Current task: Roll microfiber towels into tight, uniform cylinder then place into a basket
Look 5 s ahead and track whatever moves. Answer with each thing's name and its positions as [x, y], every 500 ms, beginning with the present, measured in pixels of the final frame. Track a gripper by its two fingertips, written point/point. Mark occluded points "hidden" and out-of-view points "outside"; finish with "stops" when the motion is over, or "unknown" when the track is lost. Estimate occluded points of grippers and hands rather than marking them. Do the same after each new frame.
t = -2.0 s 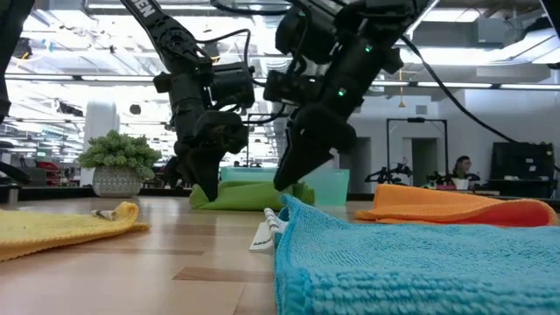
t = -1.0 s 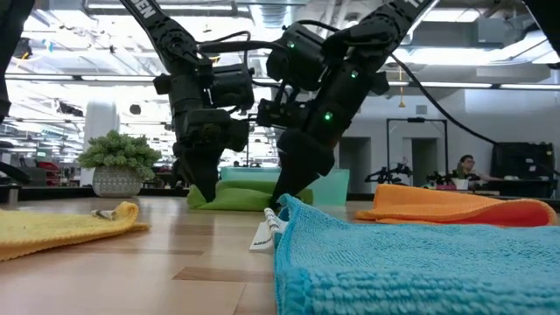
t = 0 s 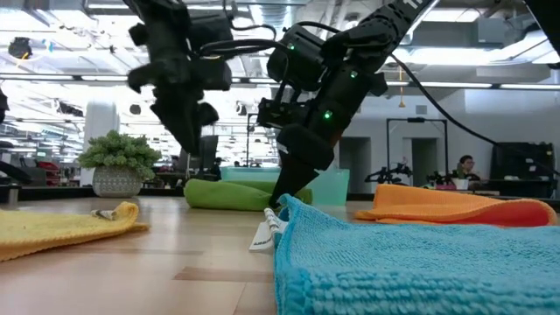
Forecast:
green microfiber towel: [248, 195] [248, 195] [245, 195] [241, 195] [241, 195] [243, 196] [249, 197] [246, 196] [230, 195] [221, 195] [235, 199]
robot's left gripper: [194, 153]/[188, 151] [194, 167]/[184, 165] [211, 165]/[196, 167] [194, 207]/[177, 210] [212, 168]/[199, 172] [200, 197]/[185, 204] [204, 206]/[193, 212] [203, 207]/[202, 207] [167, 167]/[167, 167] [159, 183]/[159, 183] [185, 205]/[185, 205]
robot's right gripper: [279, 221]/[279, 221] [279, 221]/[279, 221] [272, 218]/[272, 218] [273, 218]/[273, 218] [272, 218]/[273, 218] [273, 218]/[273, 218] [273, 220]/[273, 219] [272, 220]/[272, 220] [258, 200]/[258, 200] [243, 195]/[244, 196] [247, 183]/[247, 184]

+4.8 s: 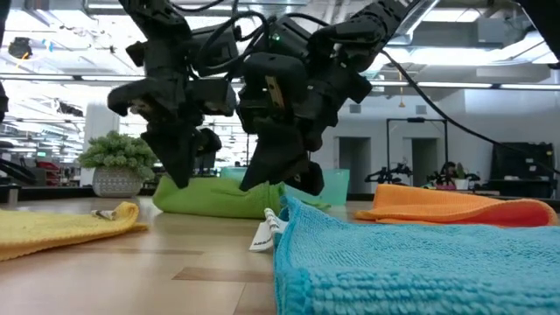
green microfiber towel: [230, 198] [243, 201] [250, 202] [250, 201] [253, 200] [255, 199] [256, 198] [258, 192] [255, 194] [253, 197] [250, 198]
robot's left gripper: [179, 191]/[179, 191] [190, 217]/[190, 217] [198, 211]/[198, 211] [197, 211]/[197, 211] [203, 209]/[203, 209] [204, 210]/[204, 210] [204, 210]/[204, 210] [199, 211]/[199, 211] stops
robot's right gripper: [245, 187]/[245, 188] [264, 191]/[264, 192] [274, 201]/[276, 203] [266, 194]/[279, 208] [282, 190]/[293, 200] [289, 186]/[299, 194] [302, 185]/[310, 191] [311, 158]/[317, 164] [274, 147]/[276, 152] [273, 175]/[273, 175] [276, 210]/[277, 210]

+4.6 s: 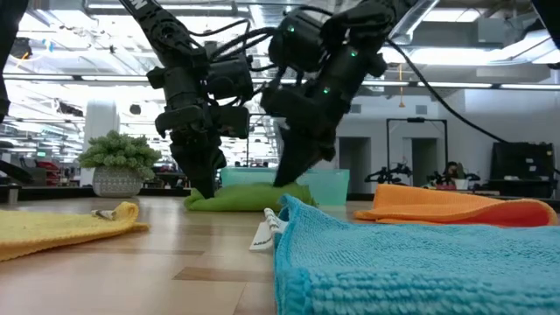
robot's left gripper: [199, 211]/[199, 211] [200, 211]/[200, 211] [206, 202]/[202, 200] [199, 172]/[192, 169] [184, 168]/[177, 163] [194, 169]/[186, 167] [202, 180]/[193, 183] [191, 182]/[181, 186] [194, 151]/[183, 153] [211, 200]/[202, 208] [212, 201]/[203, 210]
robot's right gripper: [275, 186]/[275, 186] [276, 211]/[277, 211] stops

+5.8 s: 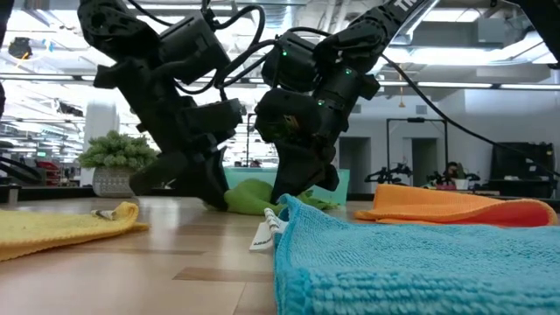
green microfiber towel: [265, 199] [265, 199] [266, 199] [271, 195] [275, 194] [275, 194] [275, 194] [273, 197] [270, 199] [251, 199] [223, 191]
robot's left gripper: [220, 218]/[218, 220] [213, 224]/[212, 225] [212, 224]/[212, 225] [211, 225]/[211, 225] [211, 225]/[210, 226] [210, 225]/[210, 226] [210, 226]/[209, 226] [209, 226]/[209, 227] [209, 224]/[208, 224] [194, 222]/[193, 222] [149, 192]/[148, 192]
robot's right gripper: [275, 211]/[276, 211] [275, 211]/[276, 212] [273, 198]/[278, 206] [296, 164]/[300, 171] [318, 159]/[316, 162] [294, 160]/[291, 164] [295, 185]/[290, 183] [293, 197]/[297, 189] [301, 229]/[304, 218] [290, 213]/[291, 212] [244, 174]/[245, 176]

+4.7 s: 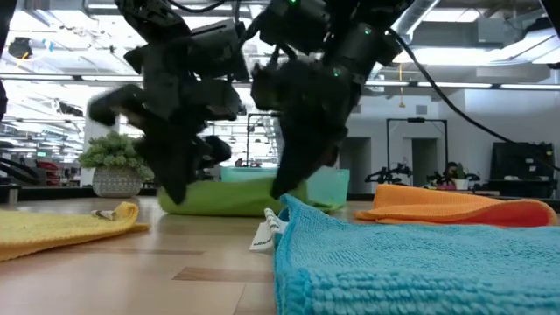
green microfiber towel: [243, 199] [209, 186] [207, 200] [209, 207] [213, 208] [223, 207] [224, 206] [222, 205] [220, 205] [232, 206] [226, 206]
orange microfiber towel: [453, 208] [453, 208] [453, 208] [453, 208] [454, 208] [455, 208] [457, 208] [459, 208] [461, 208] [463, 208] [468, 209]
robot's left gripper: [172, 206]/[171, 206] [147, 181]/[146, 180] [134, 203]/[133, 202] [149, 212]/[148, 211] [157, 217]/[151, 208] [188, 196]/[180, 187] [181, 150]/[171, 140] [162, 128]/[144, 119] [155, 186]/[139, 182] [181, 203]/[172, 201] [180, 167]/[171, 164]
robot's right gripper: [277, 198]/[278, 198] [230, 159]/[231, 162] [243, 188]/[245, 190] [251, 229]/[254, 231] [241, 218]/[260, 240] [243, 220]/[265, 244] [257, 233]/[261, 237] [256, 231]/[260, 235] [256, 229]/[261, 234] [262, 229]/[267, 235] [271, 236]/[275, 239]

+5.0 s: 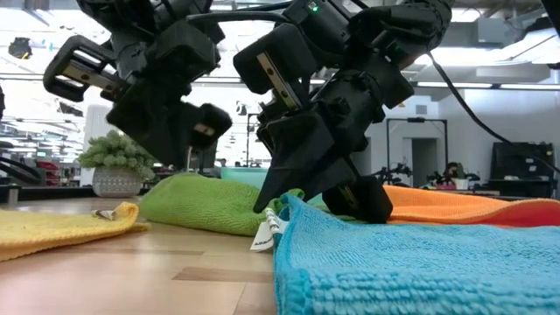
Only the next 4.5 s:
green microfiber towel: [226, 206] [235, 206] [244, 206] [249, 204] [249, 203] [249, 203] [254, 200] stops
orange microfiber towel: [468, 209] [468, 209] [468, 209] [466, 209] [466, 209] [466, 209] [465, 208] [456, 207] stops
robot's left gripper: [180, 167]/[171, 164] [202, 208]/[194, 207] [193, 218]/[186, 218] [191, 220]/[183, 219] [190, 220]/[182, 219] [190, 220]/[182, 220] [194, 222]/[188, 221] [196, 224]/[195, 222] [192, 224]/[191, 221] [190, 225]/[187, 222]
robot's right gripper: [271, 236]/[275, 239] [268, 234]/[272, 237] [247, 201]/[269, 229] [279, 141]/[294, 163] [289, 86]/[297, 103] [309, 52]/[312, 58] [298, 98]/[307, 110] [278, 116]/[286, 135] [236, 116]/[256, 144] [278, 150]/[290, 157]

